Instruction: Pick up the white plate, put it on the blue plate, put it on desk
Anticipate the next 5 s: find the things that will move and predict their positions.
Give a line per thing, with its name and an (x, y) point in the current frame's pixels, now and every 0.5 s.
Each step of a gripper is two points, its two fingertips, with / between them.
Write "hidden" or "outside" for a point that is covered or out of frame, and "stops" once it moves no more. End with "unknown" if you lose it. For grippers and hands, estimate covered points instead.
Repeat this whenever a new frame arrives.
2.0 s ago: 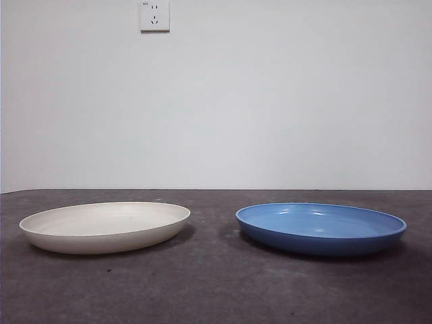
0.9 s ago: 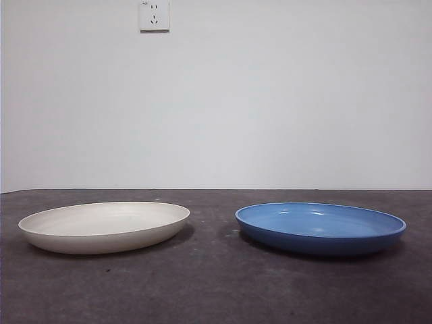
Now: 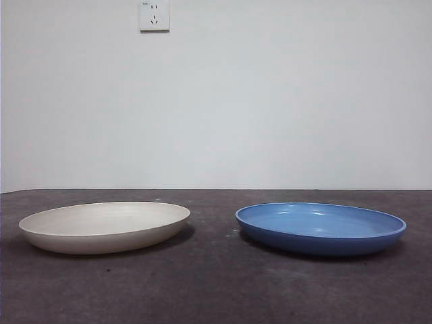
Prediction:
left gripper: outside outside outside outside (28, 45)/(0, 64) (59, 129)/(3, 149) (65, 189)/(12, 201) (58, 217)/(13, 226) (40, 225)/(15, 228) (33, 227)/(18, 229) (36, 216)/(27, 216)

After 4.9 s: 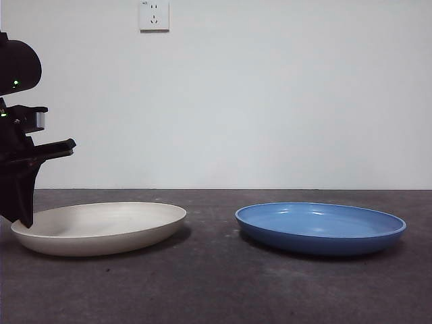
white plate: (99, 229) (128, 182) (178, 130) (248, 138) (304, 185) (319, 211) (318, 217) stops
left gripper: (30, 227)/(20, 227) (62, 175)/(55, 176) (113, 125)/(106, 126) (180, 130)/(173, 131) (230, 171)/(225, 173) (255, 189)/(231, 197) (261, 160)/(219, 175) (165, 26)/(126, 47) (131, 20)/(95, 74) (131, 7)/(98, 64) (132, 3)/(99, 61)

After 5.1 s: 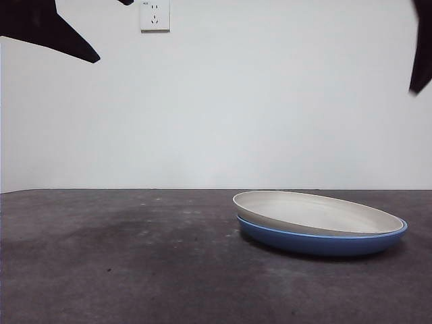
white plate: (318, 217) (318, 217) (318, 217) (318, 218) (320, 220) (318, 210) (300, 172) (251, 152) (216, 169) (208, 199) (205, 214)
blue plate: (322, 229) (322, 229) (322, 229) (322, 230) (324, 232) (322, 221) (303, 180) (254, 161) (219, 178) (210, 209) (208, 223)
right gripper: (412, 94)/(431, 111) (379, 167)/(431, 184) (366, 209)/(412, 224) (376, 218)/(397, 223) (385, 219)/(393, 222) (383, 196)/(389, 199) (365, 160)/(370, 162) (318, 145)/(323, 147) (285, 164)/(291, 166) (276, 195)/(282, 198) (265, 205)/(288, 216)

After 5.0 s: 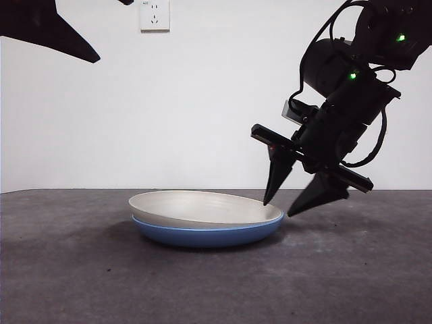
left gripper: (132, 3)/(99, 61) (132, 3)/(99, 61) (132, 3)/(99, 61) (132, 3)/(99, 61) (129, 7)/(101, 56) (118, 27)/(109, 39) (116, 30)/(111, 36) (116, 29)/(111, 36) outside outside outside
right gripper: (265, 205)/(289, 216) (267, 160)/(300, 175) (300, 76)/(333, 97) (348, 11)/(380, 49) (358, 3)/(383, 37) (367, 16)/(374, 25) (367, 17)/(372, 23) stops

